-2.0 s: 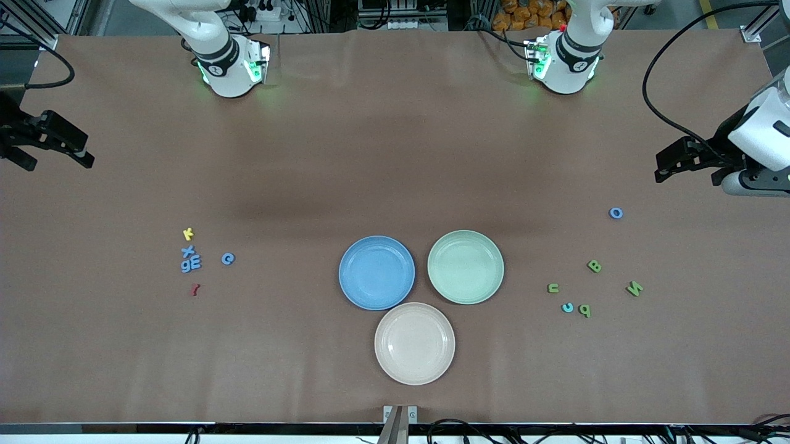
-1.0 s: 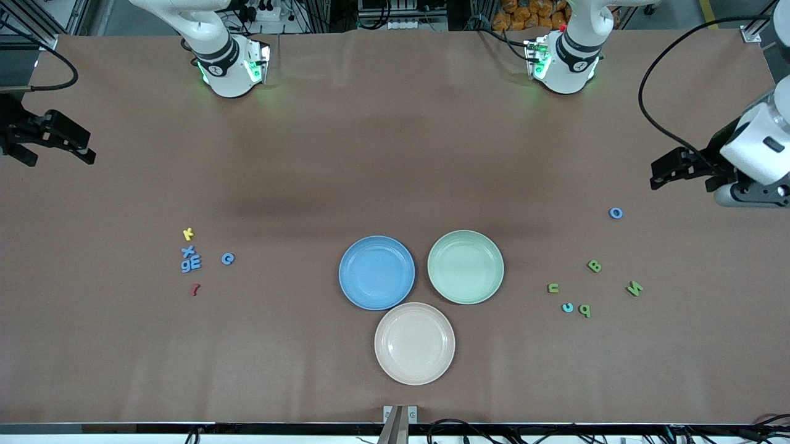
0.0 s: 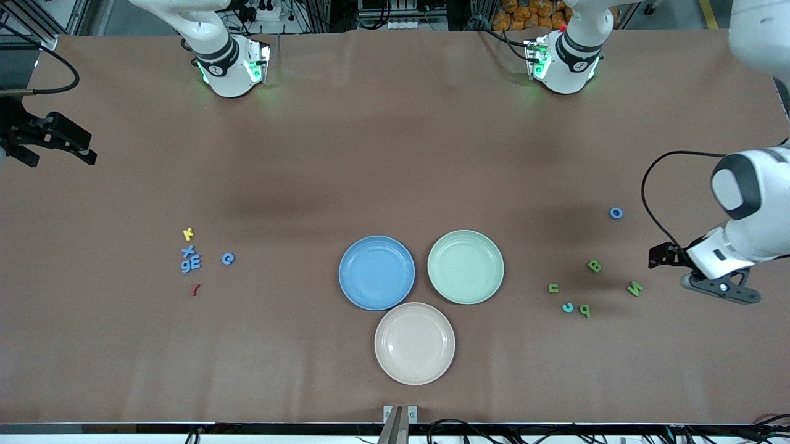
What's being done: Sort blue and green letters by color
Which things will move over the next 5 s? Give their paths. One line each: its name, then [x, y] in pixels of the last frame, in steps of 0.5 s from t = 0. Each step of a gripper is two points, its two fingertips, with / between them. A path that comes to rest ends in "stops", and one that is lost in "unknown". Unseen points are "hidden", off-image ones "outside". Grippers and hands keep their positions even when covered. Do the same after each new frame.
green letter N: [634, 289] [634, 289] [634, 289] [634, 289] [634, 289] [634, 289] [631, 291] [625, 296] [590, 289] [531, 279] [481, 264]
robot's left gripper: [651, 266]/[690, 276] [633, 269]/[664, 289] [628, 269]/[658, 290] [624, 272]/[653, 293] [626, 278]/[647, 293] [626, 282]/[639, 291] [626, 283]/[638, 290] [618, 289]/[630, 296] [593, 284]/[606, 289] [519, 269]/[532, 270] [468, 249]/[480, 248]
robot's right gripper: [41, 163]/[93, 161] [57, 180]/[107, 178] [95, 210]/[139, 208] [133, 233]/[171, 232] [158, 248]/[194, 248] [190, 252]/[224, 255] [202, 261]/[234, 264] [204, 261]/[236, 263] [214, 252]/[244, 255] stops

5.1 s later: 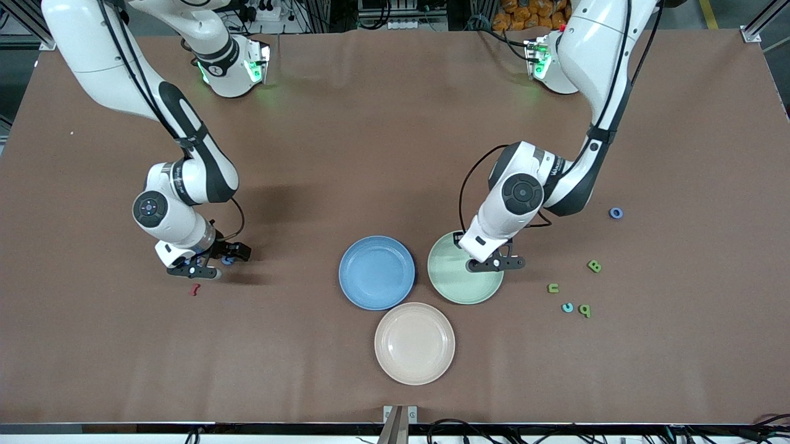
blue capital letter G: [228, 258] [228, 258] hidden hidden hidden hidden [362, 259] stops
robot's left gripper: [465, 248]/[479, 247] [465, 256]/[498, 253] [517, 269]/[551, 270] [560, 264]/[594, 270] [583, 263]/[617, 270] [580, 264]/[614, 271] [579, 265]/[608, 271] [585, 268]/[598, 271] [585, 269]/[598, 272] [572, 274]/[585, 276] [512, 267]/[525, 266]
robot's right gripper: [216, 256]/[246, 258] [224, 261]/[237, 262] [226, 262]/[237, 263] [271, 261]/[283, 264] [317, 256]/[327, 261] [352, 251]/[362, 257] [351, 252]/[371, 266] [302, 268]/[331, 281] [235, 283]/[268, 290] [197, 271]/[231, 269] [177, 257]/[210, 252]

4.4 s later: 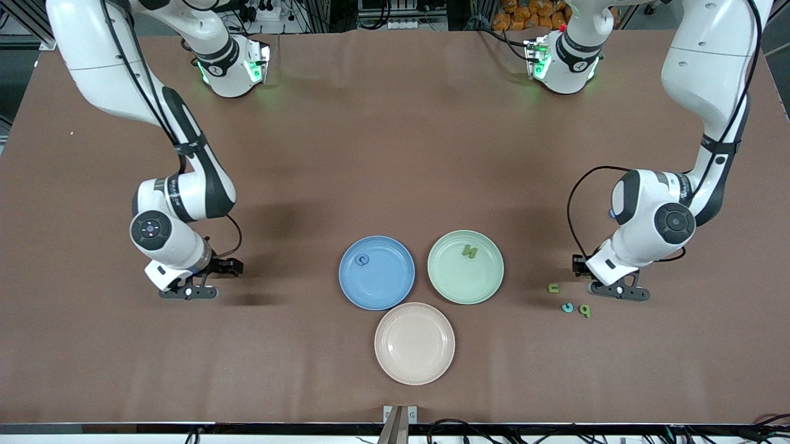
blue letter X: hidden hidden [188, 252] [188, 252] [188, 252] [188, 252] [188, 252] [203, 259] [248, 267] [303, 268] [347, 275]
robot's left gripper: [576, 274]/[590, 276] [518, 268]/[532, 268] [473, 257]/[486, 255] [467, 262]/[500, 257] [512, 275]/[546, 273] [534, 275]/[568, 279] [541, 280]/[574, 285] [537, 284]/[569, 289] [543, 288]/[559, 290] [545, 290]/[555, 292] [537, 286]/[547, 286]
robot's right gripper: [201, 273]/[234, 273] [176, 259]/[209, 254] [180, 253]/[210, 245] [174, 256]/[204, 246] [176, 255]/[205, 245] [182, 253]/[200, 248] [185, 252]/[197, 248] [197, 262]/[209, 260] [239, 266]/[251, 265] [302, 264]/[313, 267] [345, 268]/[355, 275]

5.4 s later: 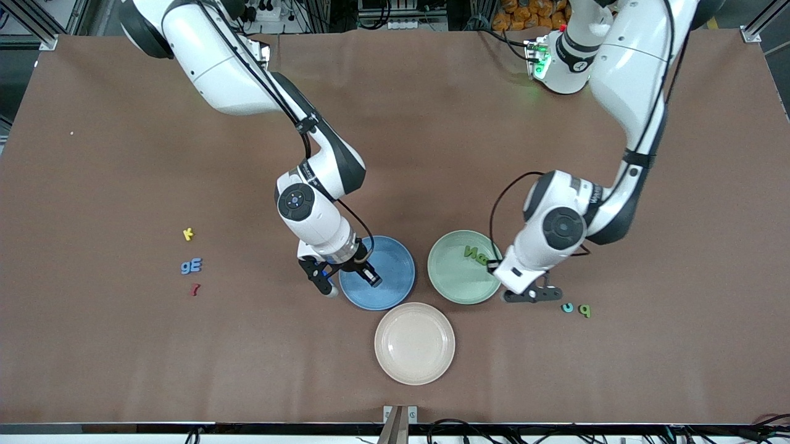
robot's left gripper: [499, 274]/[509, 273] [470, 264]/[485, 262] [477, 272]/[512, 268] [539, 285]/[575, 293] [578, 284]/[611, 302] [576, 283]/[609, 302] [581, 285]/[614, 302] [582, 285]/[615, 301] [580, 283]/[613, 299] [593, 279]/[619, 307] [601, 278]/[617, 311]
robot's right gripper: [370, 274]/[378, 283] [351, 271]/[373, 291] [268, 276]/[297, 289] [204, 270]/[235, 274] [188, 272]/[218, 272] [192, 268]/[223, 268] [195, 266]/[225, 266] [198, 266]/[229, 266] [196, 266]/[227, 264] stops

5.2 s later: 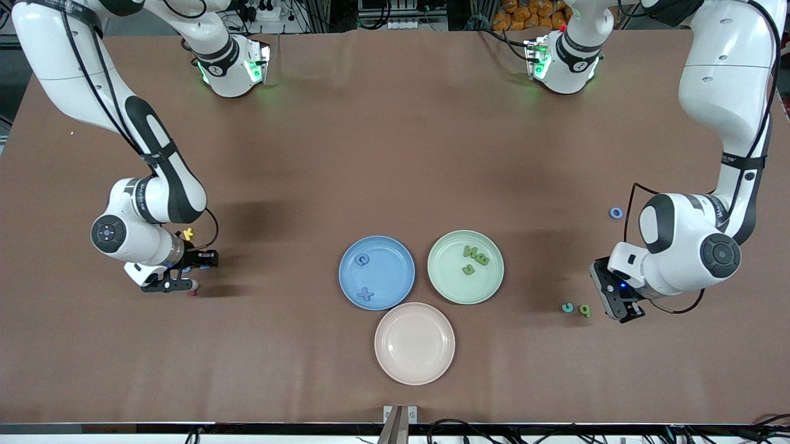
blue letter E: [201, 265] [203, 266] [244, 271] [308, 268] [360, 265] [380, 269] stops
robot's left gripper: [594, 278]/[609, 311] [583, 284]/[596, 318] [578, 288]/[590, 320] [578, 289]/[590, 321] [579, 292]/[588, 319] [583, 302]/[588, 315] [585, 303]/[591, 316] [585, 300]/[595, 312] [531, 285]/[545, 292] [482, 267]/[496, 270] [476, 262]/[489, 265]
robot's right gripper: [200, 264]/[216, 262] [203, 264]/[212, 263] [236, 272]/[245, 273] [311, 264]/[318, 268] [368, 256]/[374, 263] [374, 258]/[386, 278] [314, 269]/[340, 289] [243, 267]/[276, 274] [189, 272]/[223, 267] [173, 273]/[207, 267] [173, 269]/[206, 262]

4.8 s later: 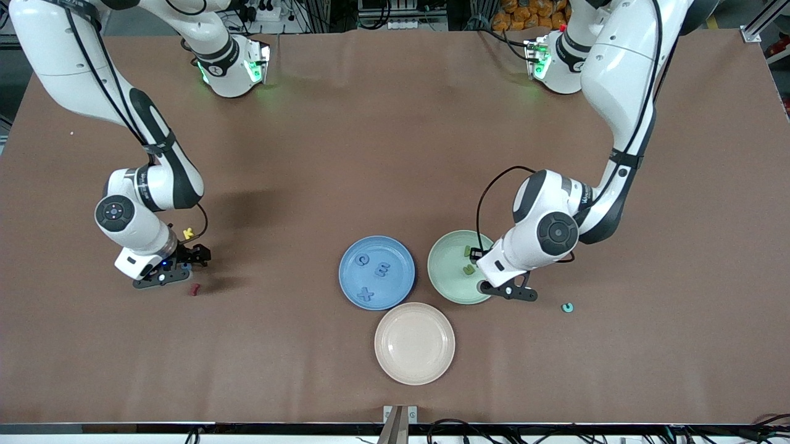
blue lowercase letter g: [185, 266] hidden hidden hidden hidden [275, 269] [334, 260] [381, 254] stops
robot's left gripper: [478, 264]/[492, 266] [470, 260]/[492, 265] [491, 270]/[524, 273] [557, 286]/[589, 282] [584, 285]/[619, 284] [622, 226]/[663, 227] [631, 162]/[679, 165] [675, 156]/[726, 157] [680, 177]/[731, 179] stops
robot's right gripper: [170, 271]/[204, 264] [174, 269]/[206, 261] [182, 267]/[202, 263] [184, 267]/[195, 264] [204, 271]/[213, 269] [248, 272]/[258, 271] [333, 254]/[342, 257] [368, 247]/[381, 257] [331, 254]/[358, 270] [259, 263]/[291, 272] [223, 247]/[256, 249]

